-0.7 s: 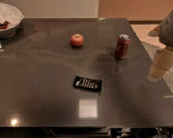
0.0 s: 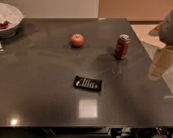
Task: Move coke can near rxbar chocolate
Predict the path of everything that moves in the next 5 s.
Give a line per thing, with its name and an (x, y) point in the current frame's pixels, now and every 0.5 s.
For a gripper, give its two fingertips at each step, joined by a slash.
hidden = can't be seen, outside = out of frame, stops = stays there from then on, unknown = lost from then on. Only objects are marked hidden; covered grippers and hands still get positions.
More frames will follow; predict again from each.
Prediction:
red coke can: (122, 47) (122, 47) (122, 47) (122, 47) (122, 47) (122, 47) (122, 47) (121, 48) (117, 49) (113, 51) (107, 56)
robot gripper: (152, 78)/(149, 34) (145, 69)/(146, 30) (139, 62)/(143, 29) (133, 58)/(140, 29) (129, 56)/(137, 31) (126, 53)/(133, 34) (123, 51)/(128, 37) (120, 49)/(124, 40) (117, 50)/(120, 42) (113, 53)/(116, 44) (108, 58)/(110, 48)

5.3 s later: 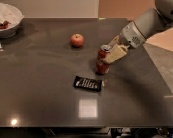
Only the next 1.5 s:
red coke can: (104, 60) (102, 62) (100, 64) (100, 65)
robot gripper: (105, 61)/(107, 51) (103, 64)/(104, 54) (101, 66)/(103, 55) (102, 71)/(102, 51)

